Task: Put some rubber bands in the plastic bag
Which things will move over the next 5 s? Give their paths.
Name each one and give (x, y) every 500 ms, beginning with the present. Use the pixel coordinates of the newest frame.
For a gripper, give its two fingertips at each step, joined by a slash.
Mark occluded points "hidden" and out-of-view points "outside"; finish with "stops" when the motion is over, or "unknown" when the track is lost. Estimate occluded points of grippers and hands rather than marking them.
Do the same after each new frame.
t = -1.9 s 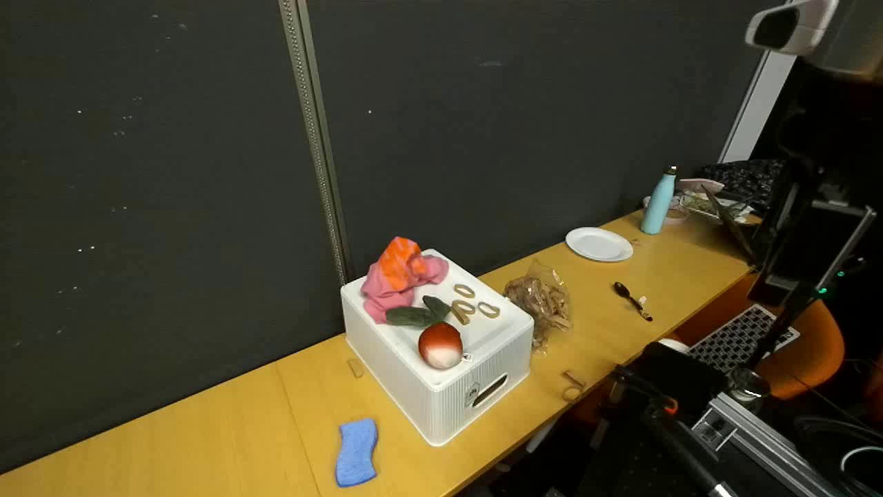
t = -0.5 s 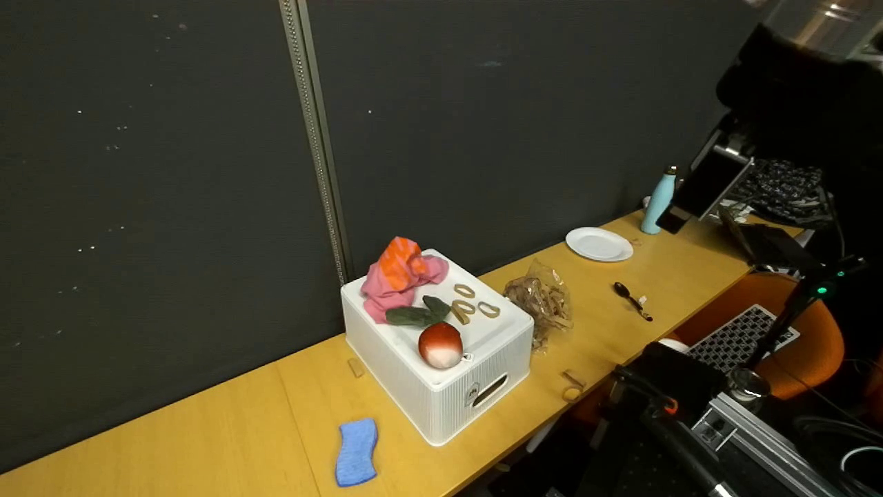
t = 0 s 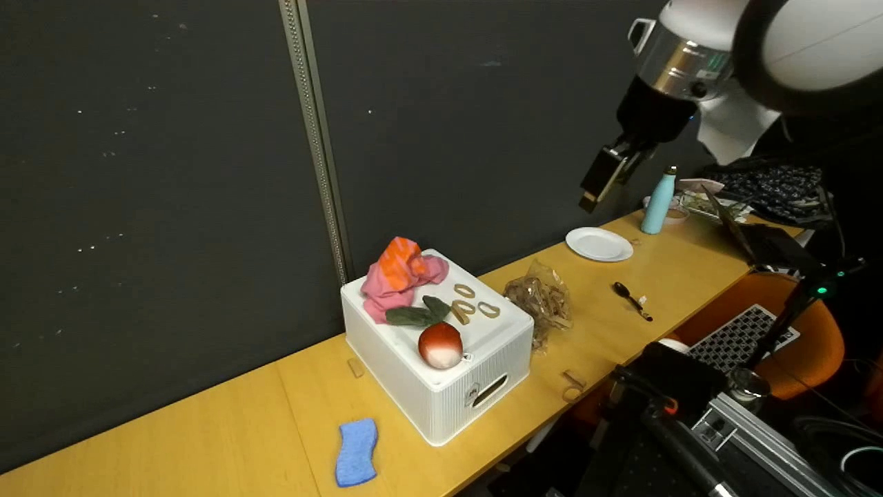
tan rubber band: (488, 309) (488, 309) (488, 309) (488, 309) (488, 309) (488, 309) (488, 309) (484, 309) (485, 304) (520, 287) (589, 270)
pair of tan rubber bands: (462, 311) (462, 311) (462, 311) (462, 311) (462, 311) (462, 311) (462, 311) (462, 310) (469, 306) (505, 290) (572, 273)
gripper: (619, 181)/(588, 208) (562, 224)/(535, 250) (529, 250)/(505, 276) (501, 280)/(478, 305) (495, 279)/(474, 301) (493, 286)/(472, 308) (481, 299)/(461, 322) (473, 306)/(461, 320) (470, 307)/(470, 308) (506, 287)/(505, 287) (587, 267)/(586, 268)

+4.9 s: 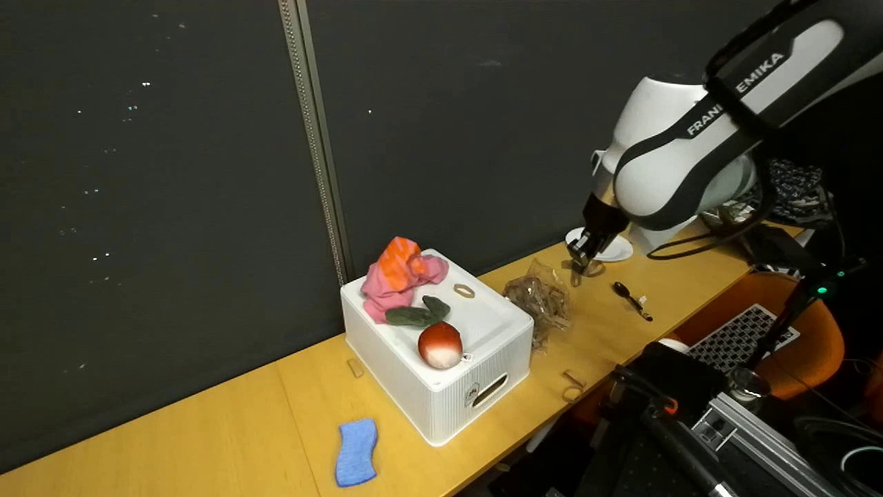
tan rubber band: (590, 269) (583, 274) (573, 279) (546, 283) (531, 290) stops
pair of tan rubber bands: (573, 272) (567, 277) (558, 282) (531, 287) (519, 292) stops
gripper: (578, 270)/(577, 271) (597, 262)/(596, 263) (564, 280)/(563, 281) (538, 283)/(537, 283) (521, 288)/(518, 291) (544, 265)/(527, 277) (538, 244)/(511, 258) (512, 235)/(487, 250) (488, 263)/(467, 281) (479, 277)/(460, 296) (482, 278)/(463, 297)

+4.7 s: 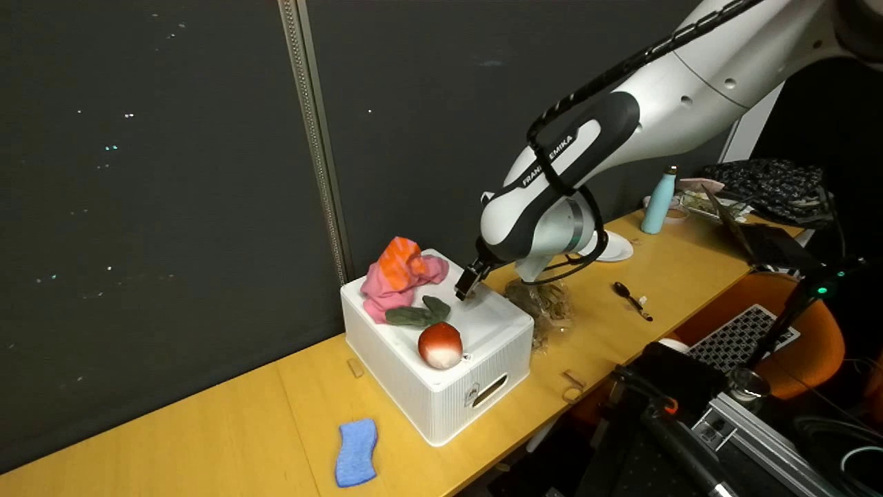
gripper: (481, 278)/(462, 298) (479, 279)/(463, 295) (475, 285)/(470, 290) (476, 286)/(475, 287) (485, 275)/(485, 276) (509, 261)/(509, 261) (505, 266)/(505, 266) (491, 276)/(488, 279) (492, 272)/(478, 286) (492, 273)/(472, 293) (484, 280)/(473, 291)

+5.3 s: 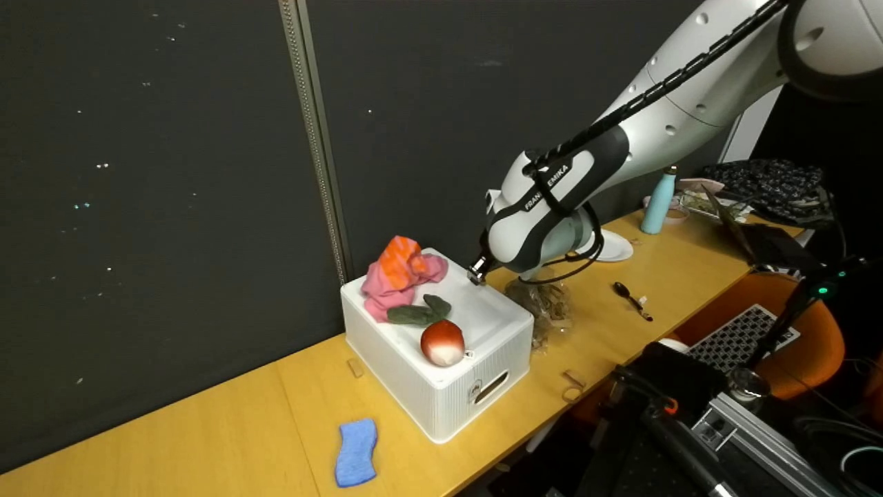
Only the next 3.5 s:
tan rubber band: (473, 280) (513, 272) (553, 264) (572, 277) (555, 287) (543, 288) stops
gripper: (480, 279)/(475, 283) (494, 280)/(493, 280) (554, 267)/(553, 268) (586, 277)/(585, 278) (555, 288)/(554, 289) (546, 290)/(546, 291) (555, 283)/(542, 295) (578, 269)/(552, 290)

